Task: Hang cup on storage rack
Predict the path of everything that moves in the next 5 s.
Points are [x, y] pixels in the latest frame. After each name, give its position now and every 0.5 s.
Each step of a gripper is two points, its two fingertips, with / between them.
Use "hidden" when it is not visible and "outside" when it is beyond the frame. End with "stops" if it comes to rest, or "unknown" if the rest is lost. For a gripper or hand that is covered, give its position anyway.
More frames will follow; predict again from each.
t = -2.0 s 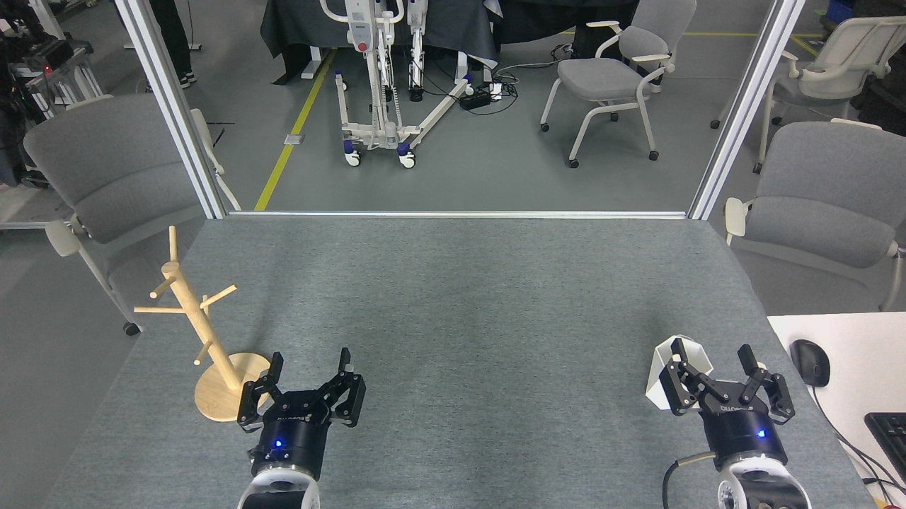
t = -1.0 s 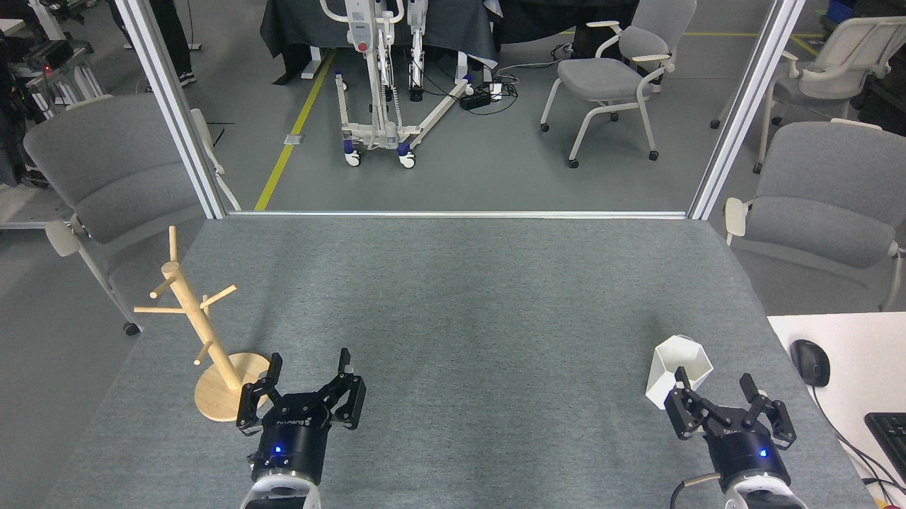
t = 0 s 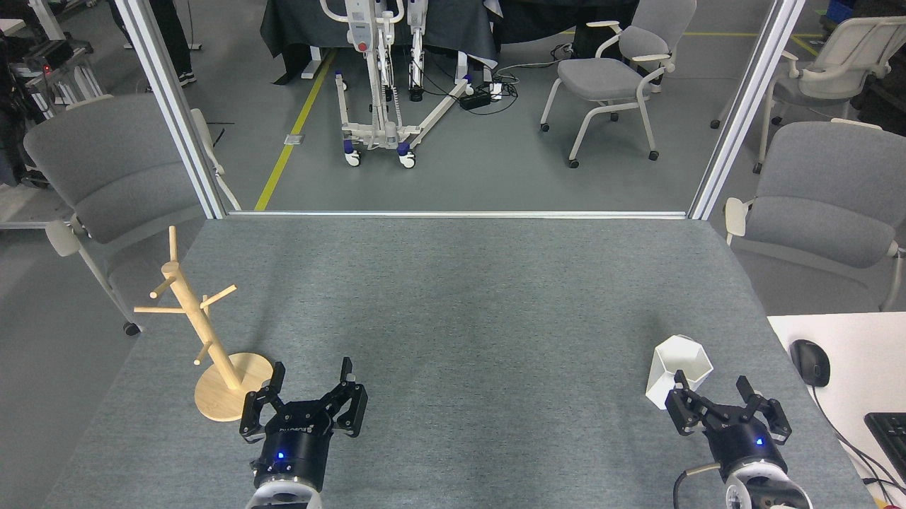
white hexagonal cup: [678, 372] [678, 372] [678, 372] [678, 372] [678, 372] [678, 372] [678, 371] [678, 360] [684, 284] [617, 250] [541, 275]
robot's left gripper: [274, 361]/[336, 354] [276, 361]/[337, 354] [278, 364]/[339, 357] [280, 366]/[341, 360] [281, 365]/[341, 359] [281, 364]/[341, 358] [281, 365]/[341, 358] [281, 364]/[341, 357] [292, 356]/[353, 355] [415, 343]/[474, 374] [456, 280]/[512, 317]
robot's right gripper: [736, 381]/[679, 378] [719, 379]/[663, 379] [711, 378]/[656, 378] [708, 369]/[654, 370] [706, 369]/[652, 369] [706, 362]/[652, 361] [691, 353]/[658, 353] [676, 343]/[666, 343] [696, 260]/[685, 259] [617, 226]/[608, 225] [539, 256]/[529, 255]

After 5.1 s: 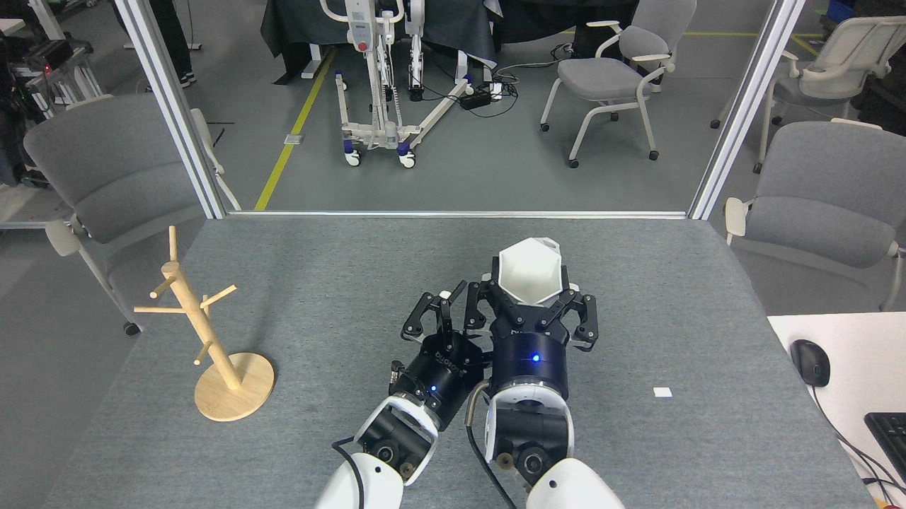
white hexagonal cup: [529, 280] [517, 292] [508, 291] [499, 292] [493, 289] [466, 342] [407, 419] [243, 443] [112, 407] [103, 348] [88, 337]
robot's left gripper: [463, 277]/[518, 316] [486, 284]/[537, 326] [474, 276]/[525, 312] [500, 284]/[500, 284] [498, 285]/[498, 285] [463, 329]/[463, 329] [414, 412]/[414, 412] [252, 433]/[252, 433] [116, 400]/[116, 400] [110, 344]/[110, 344] [93, 332]/[93, 332]
robot's right gripper: [532, 263]/[522, 262] [518, 277]/[508, 276] [511, 275]/[501, 274] [506, 280]/[495, 279] [532, 302]/[464, 297] [526, 286]/[455, 285] [571, 255]/[499, 246] [719, 320]/[659, 319] [738, 366]/[675, 364] [734, 362]/[672, 358] [732, 360]/[670, 357]

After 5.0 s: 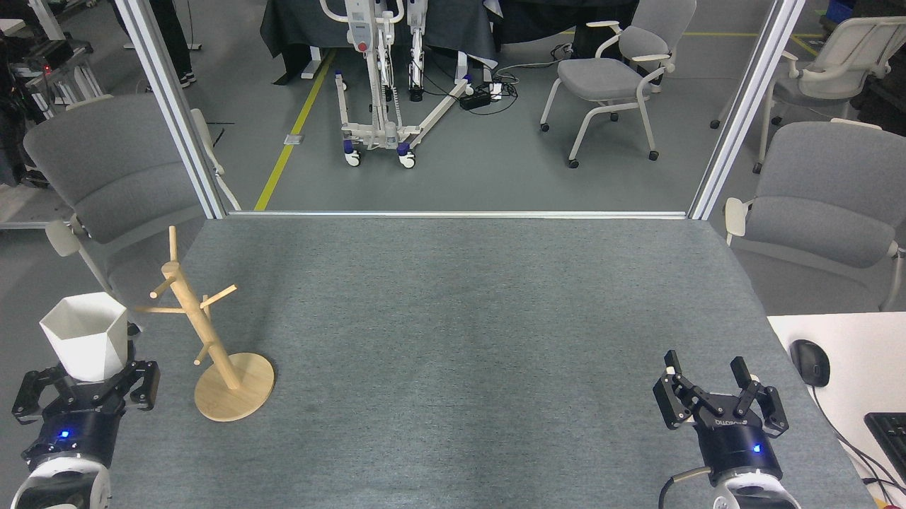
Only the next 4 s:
white hexagonal cup: [88, 336] [98, 335] [120, 328] [147, 333] [158, 333] [167, 336] [166, 345] stops
robot's left gripper: [93, 332]/[93, 332] [103, 332]/[103, 332] [117, 322]/[117, 322] [147, 329]/[147, 329] [109, 338]/[179, 340] [113, 364]/[181, 364] [183, 412]/[245, 411] [297, 311]/[356, 313] [308, 313]/[369, 316]
robot's right gripper: [732, 360]/[670, 357] [728, 352]/[667, 349] [724, 362]/[663, 359] [724, 359]/[663, 356] [724, 357]/[663, 355] [724, 357]/[663, 355] [721, 344]/[660, 343] [705, 338]/[644, 339] [692, 342]/[633, 341]

